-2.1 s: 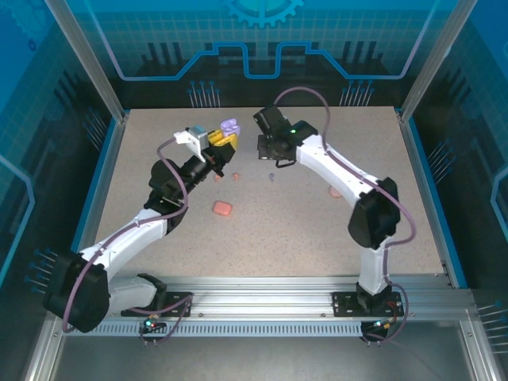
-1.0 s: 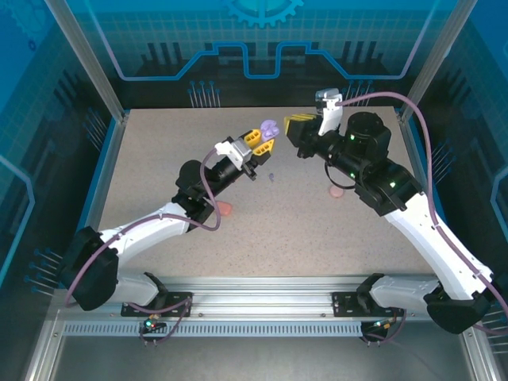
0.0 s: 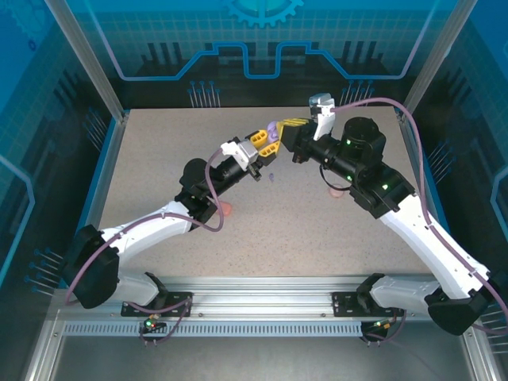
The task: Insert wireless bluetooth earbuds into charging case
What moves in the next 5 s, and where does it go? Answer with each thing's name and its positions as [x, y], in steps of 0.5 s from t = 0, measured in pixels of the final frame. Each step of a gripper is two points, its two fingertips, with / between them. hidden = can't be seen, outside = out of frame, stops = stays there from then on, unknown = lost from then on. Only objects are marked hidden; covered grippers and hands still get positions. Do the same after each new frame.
purple round charging case: [274, 132] [274, 132] [275, 133] [276, 132] [272, 131] [254, 129] [237, 128] [232, 128] [233, 128] [236, 130] [238, 131]
purple earbud: [276, 129] [275, 130] [274, 132] [272, 133] hidden hidden [234, 129] [229, 129] [229, 130] [233, 131] [235, 132]
robot's left gripper: [272, 130]/[276, 136] [272, 131]/[277, 136] [274, 133]/[278, 138] [273, 131]/[278, 137] [273, 131]/[278, 136] [258, 129]/[263, 134] [230, 128]/[236, 131] [228, 128]/[233, 132] [229, 129]/[234, 132] [232, 130]/[238, 134] [234, 131]/[239, 134]
robot's right gripper: [285, 121]/[287, 120] [283, 123]/[284, 123] [283, 128]/[284, 127] [275, 130]/[281, 127] [277, 126]/[297, 117] [315, 119]/[336, 127] [278, 159]/[293, 163] [266, 172]/[278, 173] [269, 174]/[278, 174] [272, 174]/[274, 174] [280, 173]/[281, 173]

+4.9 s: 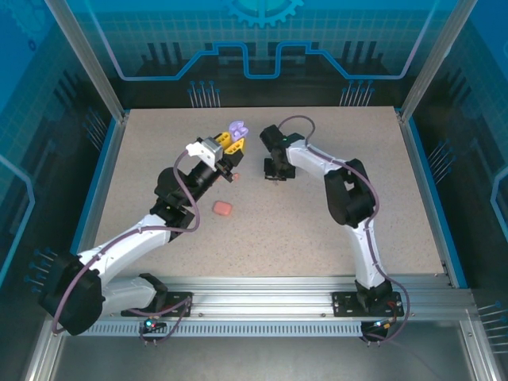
purple round charging case: [237, 131] [242, 129] [251, 130] [259, 131] [266, 132] [266, 132] [266, 132] [266, 132] [267, 135] [271, 143] [276, 152]
purple earbud: [234, 133] [240, 132] [249, 133] [257, 134] [264, 135] [264, 135] [264, 135] [264, 135] [265, 138] [269, 146] hidden
purple earbud: [276, 182] hidden hidden hidden [277, 125] [275, 128] [272, 131] [271, 133] [272, 136] [276, 144] hidden
robot's left gripper: [234, 131]/[239, 135] [239, 129]/[244, 133] [252, 134]/[257, 139] [260, 133]/[264, 138] [262, 132]/[267, 136] [262, 132]/[267, 136] [263, 132]/[268, 136] [264, 132]/[268, 136] [264, 131]/[268, 135] [269, 144]/[273, 149] [273, 149]/[277, 154]
robot's right gripper: [277, 176]/[279, 176] [291, 138]/[293, 139] [303, 111]/[306, 112] [293, 112]/[295, 112] [282, 112]/[284, 112] [279, 117]/[280, 118] [279, 119]/[279, 120] [276, 123]/[281, 124] [289, 111]/[302, 113] [280, 111]/[298, 115] [277, 130]/[293, 133]

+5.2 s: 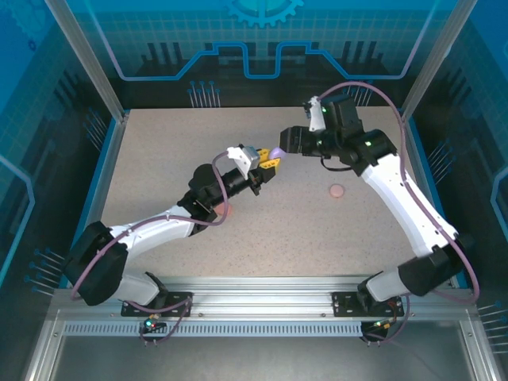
purple round charging case: [277, 155] [289, 164] [306, 179] hidden hidden [303, 185] [303, 185] [303, 185] hidden hidden hidden
robot's left gripper: [274, 150]/[278, 155] [290, 161]/[293, 164] [307, 180]/[311, 179] [309, 184]/[313, 182] [298, 186]/[310, 182] [282, 183]/[307, 179] [274, 161]/[301, 160] [243, 160]/[271, 158] [201, 158]/[228, 148] [178, 154]/[201, 138] [172, 144]/[195, 127]
robot's right gripper: [285, 138]/[301, 140] [329, 156]/[348, 167] [346, 179]/[362, 192] [346, 176]/[361, 190] [343, 176]/[357, 190] [342, 174]/[359, 191] [342, 178]/[363, 196] [335, 188]/[360, 204] [307, 193]/[335, 205] [265, 186]/[294, 194] [230, 192]/[257, 200]

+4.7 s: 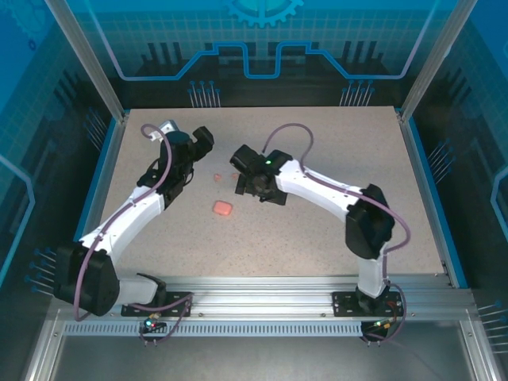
coral rectangular charging case: [222, 208] [222, 208] [222, 208] [228, 209] [244, 212] [279, 210] stops
robot's left gripper: [177, 146]/[200, 130] [167, 148]/[188, 130] [162, 154]/[179, 132] [164, 154]/[181, 133] [178, 158]/[194, 137] [206, 164]/[225, 147] [215, 182]/[235, 165] [212, 184]/[232, 166] [210, 184]/[232, 168] [210, 181]/[234, 168] [213, 180]/[237, 170]
robot's right gripper: [249, 186]/[277, 195] [222, 193]/[249, 201] [214, 200]/[237, 206] [218, 203]/[235, 207] [239, 207]/[255, 208] [273, 207]/[292, 208] [272, 206]/[296, 209] [270, 204]/[293, 209] [269, 203]/[291, 208] [272, 207]/[292, 211] [273, 207]/[292, 211]

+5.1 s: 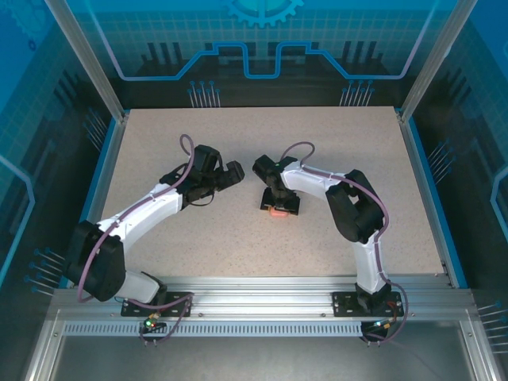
coral rectangular charging case: [279, 210] [279, 210] [273, 203] [264, 192] [254, 184] [250, 183] [249, 183] [247, 183] [249, 183] [253, 178] [257, 170]
robot's left gripper: [213, 180]/[237, 170] [215, 180]/[240, 170] [218, 189]/[241, 181] [231, 190]/[246, 183] [240, 188]/[249, 183] [243, 185]/[251, 180] [245, 182]/[250, 179] [247, 182]/[250, 180] [247, 183]/[250, 181] [253, 171]/[256, 170] [257, 169]/[259, 169]
robot's right gripper: [273, 207]/[292, 211] [274, 207]/[289, 210] [269, 203]/[283, 209] [261, 184]/[272, 194] [252, 175]/[261, 186] [247, 175]/[257, 186] [247, 175]/[256, 187] [245, 176]/[254, 188] [242, 171]/[256, 189] [280, 150]/[297, 165] [271, 167]/[284, 171]

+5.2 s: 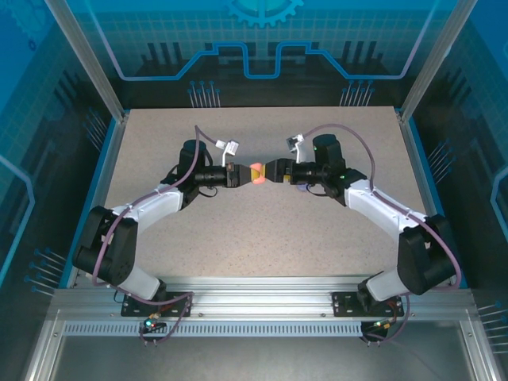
coral rectangular charging case: [257, 173] [257, 173] [257, 170] [257, 168] [256, 167] [256, 166] [255, 165] [255, 164] [258, 153] [264, 156] [263, 162]
robot's left gripper: [257, 171]/[259, 171] [256, 172]/[258, 172] [256, 168]/[258, 168] [256, 165]/[258, 165] [256, 165]/[258, 166] [256, 164]/[257, 165] [256, 164]/[257, 165] [255, 162]/[257, 163] [246, 162]/[259, 162] [238, 138]/[252, 145] [252, 159]/[259, 162]
robot's right gripper: [263, 168]/[276, 170] [269, 169]/[281, 173] [275, 167]/[285, 171] [265, 170]/[271, 173] [263, 165]/[267, 167] [263, 167]/[267, 169] [263, 168]/[267, 170] [263, 166]/[263, 166] [266, 155]/[266, 155] [278, 155]/[278, 155] [274, 160]/[274, 160]

